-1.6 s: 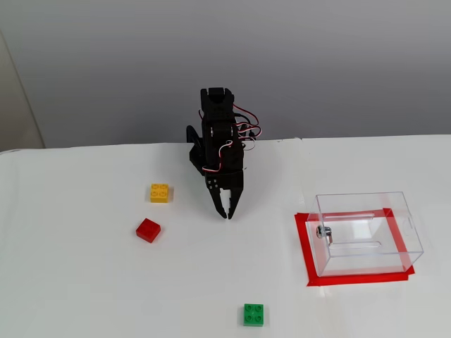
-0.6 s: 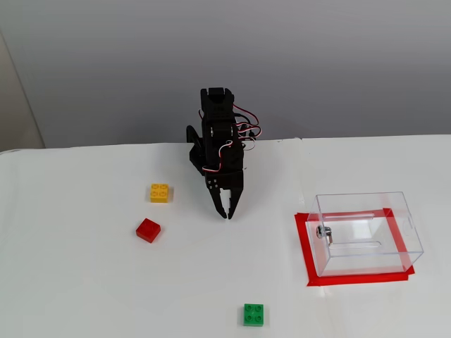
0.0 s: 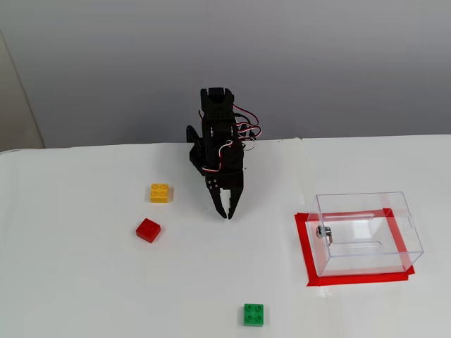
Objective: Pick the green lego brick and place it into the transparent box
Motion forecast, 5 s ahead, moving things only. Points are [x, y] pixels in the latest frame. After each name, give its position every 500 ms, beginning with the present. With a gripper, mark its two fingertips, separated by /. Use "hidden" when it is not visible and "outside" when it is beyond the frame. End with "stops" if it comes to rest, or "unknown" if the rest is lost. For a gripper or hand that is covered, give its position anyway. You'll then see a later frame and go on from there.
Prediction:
black robot gripper: [225, 218]/[230, 218] [225, 218]/[230, 218] [228, 220]/[232, 221] [242, 232]/[246, 232] [254, 245]/[259, 246] [262, 269]/[267, 269] [265, 289]/[273, 290] [248, 298]/[273, 298] [232, 307]/[273, 306] [231, 313]/[273, 311] [235, 318]/[273, 315]

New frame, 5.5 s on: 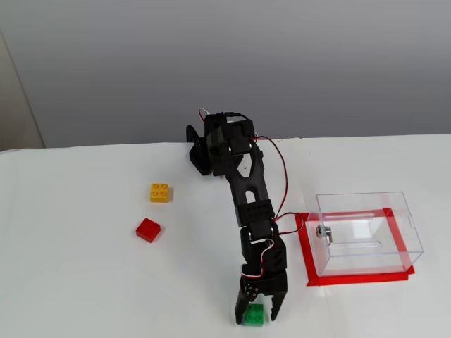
green lego brick: [254, 315] [261, 313] [260, 293] [242, 261] [286, 233] [329, 207] [358, 197] [372, 213] [371, 223] [369, 242] [369, 242]
black robot gripper: [238, 323]/[273, 320] [249, 321]/[273, 318] [248, 301]/[273, 296] [229, 268]/[254, 264] [276, 240]/[298, 232] [322, 215]/[339, 203] [356, 207]/[368, 193] [371, 223]/[381, 208] [369, 225]/[382, 206] [367, 224]/[380, 206] [357, 211]/[362, 205]

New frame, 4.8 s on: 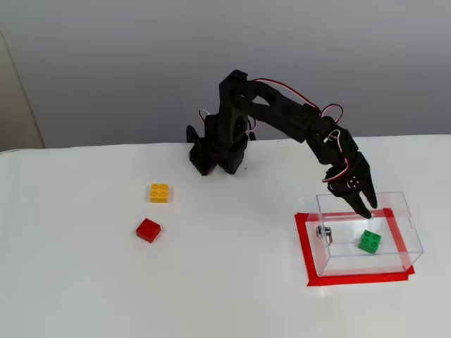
black robot gripper: [370, 217]/[376, 208] [337, 203]/[341, 200] [287, 214]/[292, 213] [244, 224]/[249, 224] [233, 227]/[238, 227] [227, 228]/[232, 228] [227, 223]/[232, 223] [226, 218]/[230, 218] stops

